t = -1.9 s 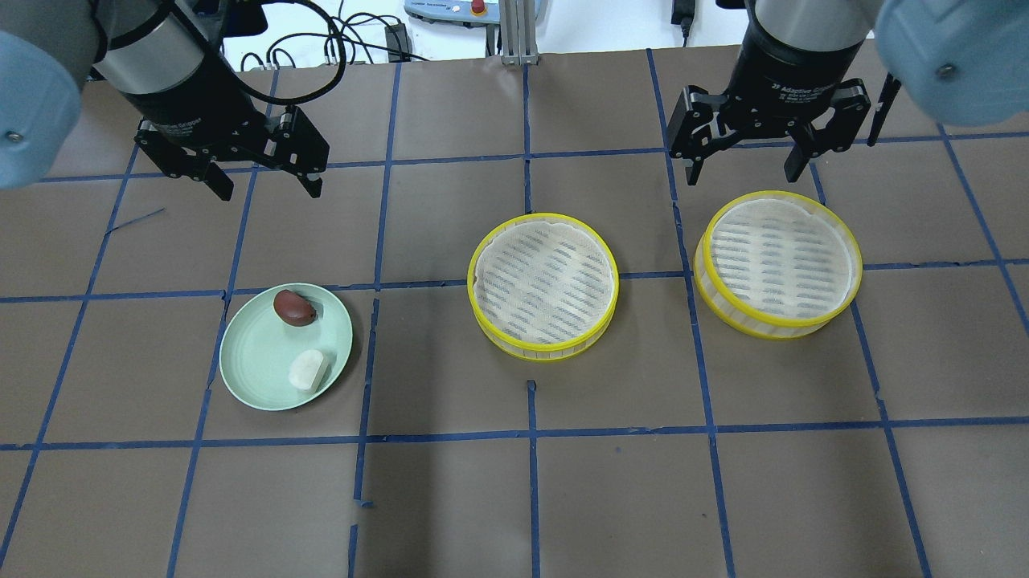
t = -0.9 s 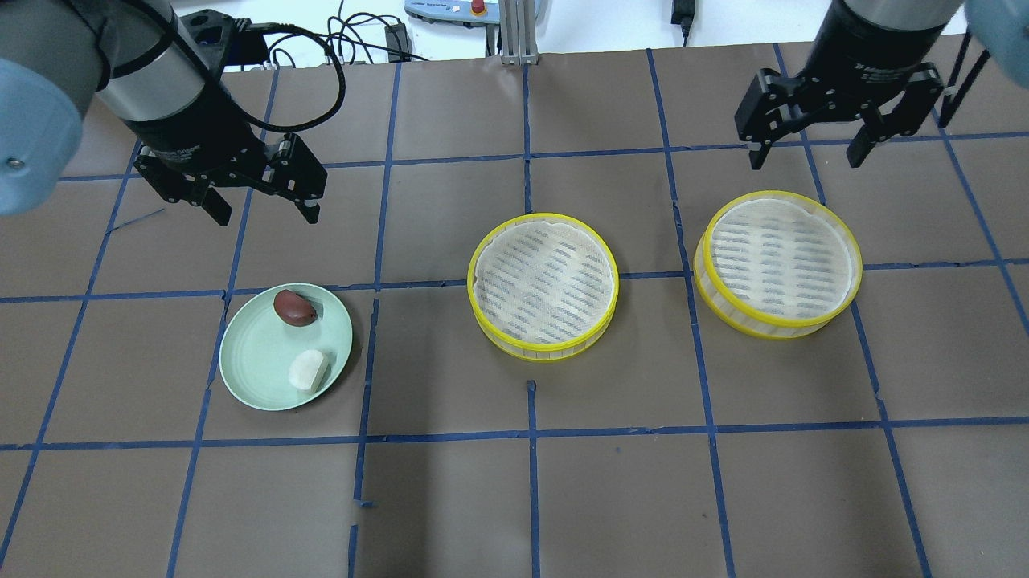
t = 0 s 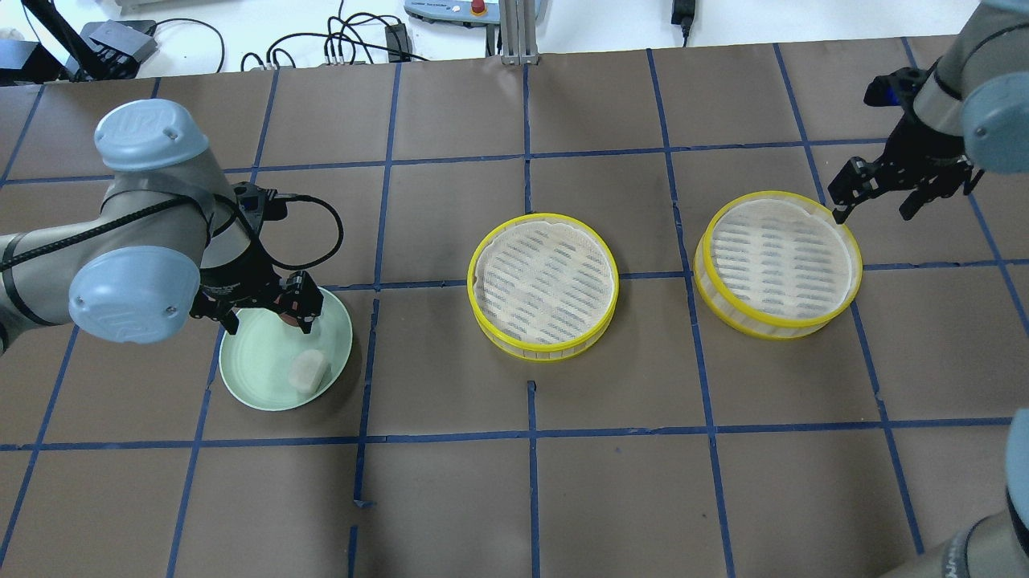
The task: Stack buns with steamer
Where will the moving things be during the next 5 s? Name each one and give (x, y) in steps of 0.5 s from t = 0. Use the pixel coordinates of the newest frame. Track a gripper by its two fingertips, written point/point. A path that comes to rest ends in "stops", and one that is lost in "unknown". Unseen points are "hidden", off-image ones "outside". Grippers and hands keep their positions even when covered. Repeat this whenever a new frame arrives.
white bun: (307, 369) (307, 369) (305, 367) (308, 360) (401, 270) (494, 254) (530, 263) (551, 239) hidden hidden hidden
yellow-rimmed steamer basket: (778, 263) (778, 263) (781, 263) (785, 262) (821, 230) (835, 213) (760, 209) (656, 212) (576, 225) (561, 240) (546, 255)
robot's left gripper: (240, 328)/(308, 327) (269, 349)/(327, 346) (285, 362)/(326, 360) (308, 343)/(315, 343) (390, 258)/(396, 256) (493, 238)/(499, 236) (520, 255)/(535, 250) (440, 231)/(498, 218) (266, 279)/(326, 281) (239, 316)/(294, 317) (256, 324)/(301, 322)
robot's right gripper: (840, 217)/(903, 214) (829, 254)/(874, 252) (841, 257)/(863, 256) (851, 256)/(856, 256) (893, 225)/(899, 225) (927, 205)/(933, 205) (842, 200)/(848, 200) (736, 208)/(742, 208) (633, 228)/(639, 228) (604, 259)/(609, 259) (612, 257)/(618, 256)

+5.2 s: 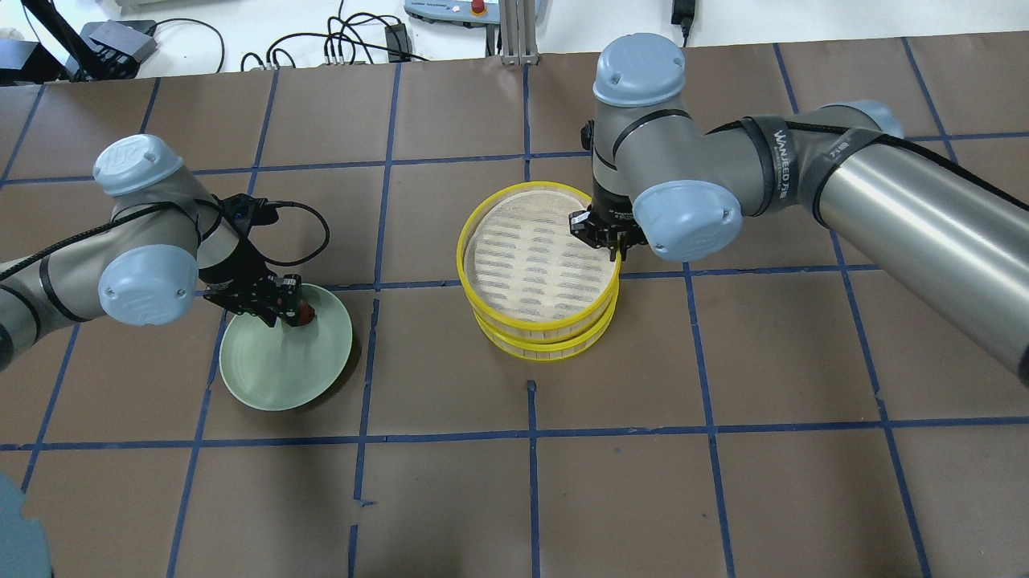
brown bun: (296, 308) (297, 290) (297, 252) (293, 238) (319, 233) (405, 222) (496, 245) (487, 283) stops
robot's left gripper: (274, 323)/(297, 322) (290, 302)/(292, 302) (290, 260)/(292, 260) (282, 247)/(284, 247) (299, 248)/(300, 248) (399, 225)/(401, 224) (494, 246)/(503, 243) (478, 249)/(532, 236) (348, 200)/(417, 190) (225, 194)/(308, 182) (213, 199)/(297, 188)
robot's right gripper: (614, 255)/(619, 255) (618, 255)/(624, 255) (621, 258)/(626, 257) (617, 259)/(622, 259) (604, 249)/(644, 246) (641, 177)/(716, 181) (681, 176)/(767, 183) (689, 186)/(777, 191) stops

